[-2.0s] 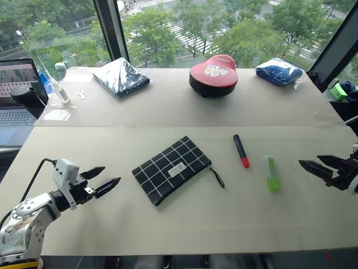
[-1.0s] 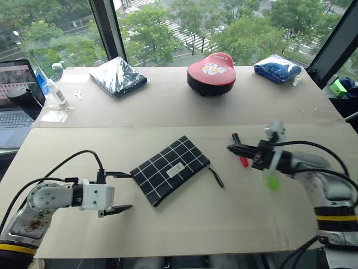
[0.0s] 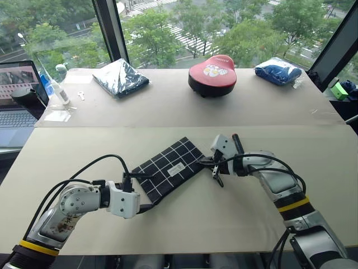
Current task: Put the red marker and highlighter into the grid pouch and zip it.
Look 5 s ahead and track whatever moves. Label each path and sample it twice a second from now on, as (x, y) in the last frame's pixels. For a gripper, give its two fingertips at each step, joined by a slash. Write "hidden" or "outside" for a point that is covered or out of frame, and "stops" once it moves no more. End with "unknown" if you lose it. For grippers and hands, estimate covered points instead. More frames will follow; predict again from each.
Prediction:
black grid pouch: (172, 170) (172, 172) (173, 168) (173, 165) (174, 158) (175, 151) (177, 149) (177, 148) (177, 147) (181, 149) (182, 146)
left gripper: (154, 177)/(156, 205) (159, 172)/(163, 197) (163, 178)/(166, 188) (165, 179)/(166, 182) (165, 170)/(166, 172) (165, 160)/(167, 163) (167, 157)/(168, 160) (167, 155)/(168, 157) (167, 154)/(168, 156) (169, 151)/(171, 154) (172, 152)/(174, 154)
right gripper: (196, 162)/(199, 160) (197, 163)/(200, 161) (198, 166)/(201, 165) (198, 168)/(201, 166) (209, 161)/(215, 156) (219, 154)/(229, 145) (210, 152)/(218, 146) (203, 151)/(208, 148) (194, 149)/(196, 147) (180, 160)/(182, 158) (175, 163)/(182, 155)

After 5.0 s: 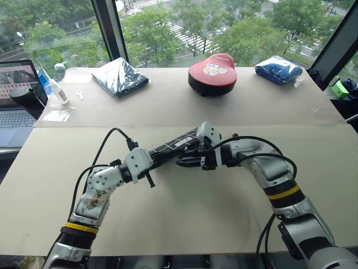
black grid pouch: (182, 146) (185, 146) (186, 147) (187, 147) (187, 147) (187, 147) (187, 147) (185, 147) (183, 145) (183, 148) (191, 145)
green highlighter: hidden (272, 174) (272, 174) (272, 174) (266, 165) (251, 143) (232, 151) (226, 156) (213, 154) hidden hidden
right gripper: (175, 163)/(182, 155) (206, 141)/(210, 133) (255, 157)/(265, 152) (265, 170)/(277, 167) (257, 164)/(268, 161) (244, 145)/(251, 137) (227, 155)/(233, 146) (222, 160)/(227, 151) (203, 156)/(206, 148) (191, 157)/(193, 149) (192, 154)/(199, 129)

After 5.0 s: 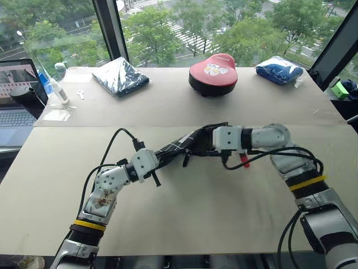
black grid pouch: (191, 145) (191, 147) (193, 147) (193, 147) (193, 147) (194, 147) (195, 147) (195, 148) (193, 149) (183, 150) (184, 147)
red and black marker: (241, 151) (241, 151) (241, 151) (249, 138) (257, 126) (248, 127) (227, 148) (218, 151) (210, 151) hidden hidden
right gripper: (192, 154)/(199, 129) (237, 141)/(244, 128) (234, 146)/(246, 140) (243, 136)/(252, 132) (251, 127)/(258, 124) (244, 130)/(249, 125) (226, 152)/(227, 145) (216, 156)/(217, 148) (206, 155)/(207, 148) (188, 157)/(189, 150) (183, 150)/(186, 141)

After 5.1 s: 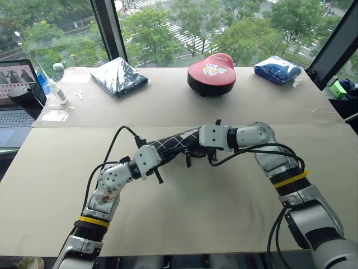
black grid pouch: (185, 146) (194, 143) (195, 147) (196, 147) (197, 147) (199, 148) (201, 149) (203, 150) (209, 155) (222, 164) (219, 169)
left gripper: (180, 149)/(182, 151) (181, 149)/(183, 151) (182, 149)/(184, 151) (182, 150)/(184, 152) (182, 149)/(184, 151) (183, 150)/(185, 152) (184, 150)/(186, 153) (186, 152)/(187, 155) (192, 157)/(192, 161) (201, 158)/(201, 167) (182, 156)/(183, 178)
right gripper: (183, 147)/(186, 138) (196, 147)/(199, 127) (218, 161)/(221, 147) (187, 169)/(194, 159) (181, 162)/(187, 155) (203, 157)/(208, 152) (226, 152)/(229, 148) (247, 151)/(250, 146) (265, 161)/(272, 151) (278, 166)/(286, 156) (277, 159)/(285, 149)

